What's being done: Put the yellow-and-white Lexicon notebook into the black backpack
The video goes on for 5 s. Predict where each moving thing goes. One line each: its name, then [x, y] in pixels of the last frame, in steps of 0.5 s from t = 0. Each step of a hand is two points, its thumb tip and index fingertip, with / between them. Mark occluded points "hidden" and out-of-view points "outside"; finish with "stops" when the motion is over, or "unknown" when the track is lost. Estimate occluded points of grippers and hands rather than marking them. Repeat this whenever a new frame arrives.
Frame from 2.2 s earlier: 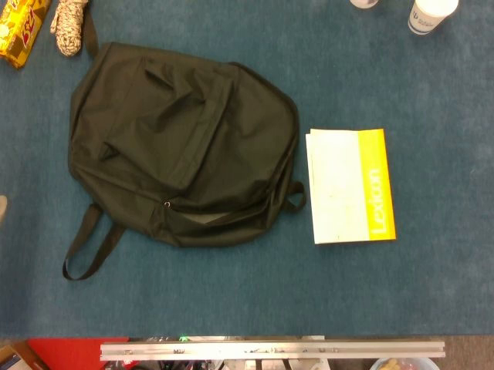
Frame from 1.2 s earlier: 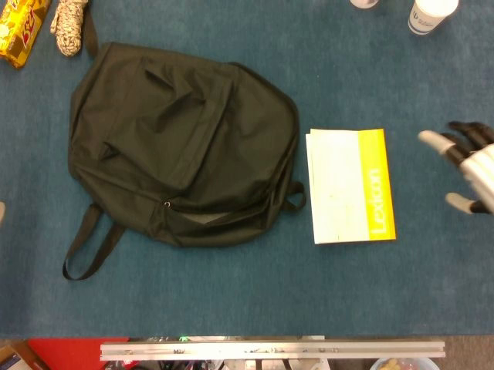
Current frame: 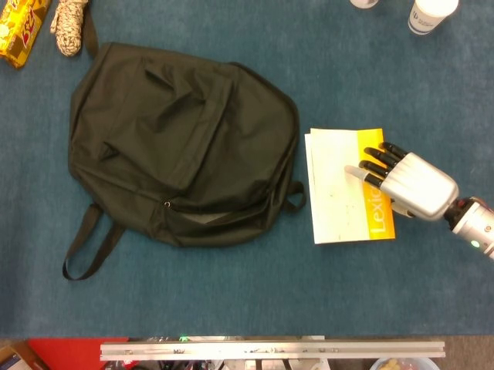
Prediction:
yellow-and-white Lexicon notebook: [350, 186] [349, 186] [342, 183] [324, 178] [310, 175] [317, 169] [354, 143] [409, 108] [439, 89] [446, 90] [450, 91]
black backpack: [183, 145] [183, 145] [182, 145] [180, 144] [176, 143] [171, 142] stops
left robot hand: outside outside outside outside outside outside [21, 205]/[21, 136] [96, 201]/[121, 141] [164, 205]/[200, 154] [199, 202]/[240, 151] [221, 207]/[259, 156]
right robot hand: [390, 202]/[346, 168] [391, 200]/[348, 163] [381, 196]/[340, 162] [360, 191]/[323, 163] [340, 188]/[311, 169] [350, 182]/[339, 177] [387, 158]/[377, 151] [442, 129]/[434, 120] [475, 113]/[466, 104] [482, 115]/[474, 105] [486, 117]/[478, 108]

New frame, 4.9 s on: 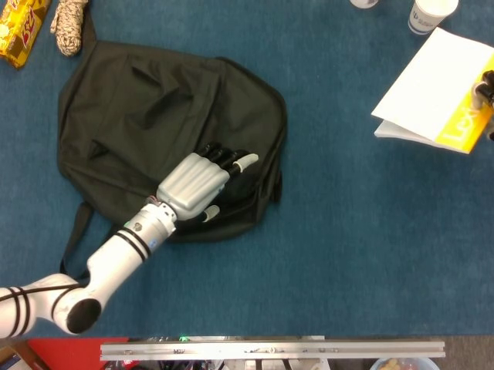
yellow-and-white Lexicon notebook: [448, 91] [454, 91] [456, 91] [447, 96] [412, 105] [330, 118] [277, 115] [244, 113] [224, 108] [211, 113] [210, 121]
black backpack: [171, 142] [171, 142] [171, 142] [172, 140] [174, 135] [179, 130] [180, 129] stops
left robot hand: [218, 207]/[257, 157] [226, 195]/[257, 149] [226, 174]/[245, 137] [207, 140]/[210, 121] [191, 118]/[190, 99] [188, 112]/[184, 90] [187, 111]/[183, 90] [186, 110]/[181, 88] [185, 109]/[181, 87] stops
right robot hand: [485, 116]/[476, 107] [490, 118]/[482, 108] [492, 118]/[485, 109] [484, 123]/[477, 114] [448, 132]/[440, 121] [362, 139]/[352, 128] [307, 134]/[294, 123] [269, 131]/[254, 119] [244, 127]/[229, 113] [232, 132]/[216, 118] [232, 137]/[216, 123]

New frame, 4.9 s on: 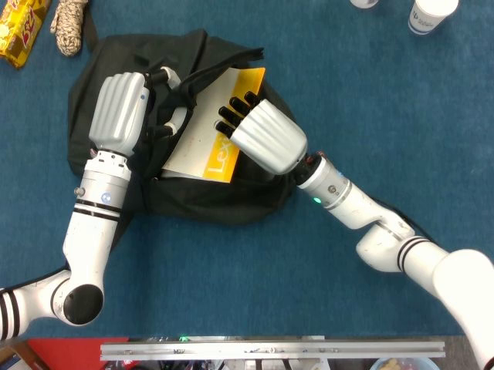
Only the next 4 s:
yellow-and-white Lexicon notebook: [210, 121] [209, 121] [205, 124] [203, 129] [201, 138] stops
black backpack: [181, 127] [181, 127] [181, 128] [182, 129] [183, 134] [184, 138] stops
left robot hand: [183, 109]/[178, 85] [181, 110]/[177, 86] [182, 111]/[178, 88] [183, 114]/[178, 92] [195, 143]/[199, 113] [200, 180]/[224, 122] [149, 161]/[164, 107] [52, 175]/[58, 127] [28, 193]/[32, 148]
right robot hand: [232, 138]/[216, 124] [233, 133]/[218, 119] [234, 141]/[203, 110] [256, 131]/[222, 94] [335, 119]/[300, 64] [414, 110]/[392, 49] [461, 123]/[445, 73] outside outside

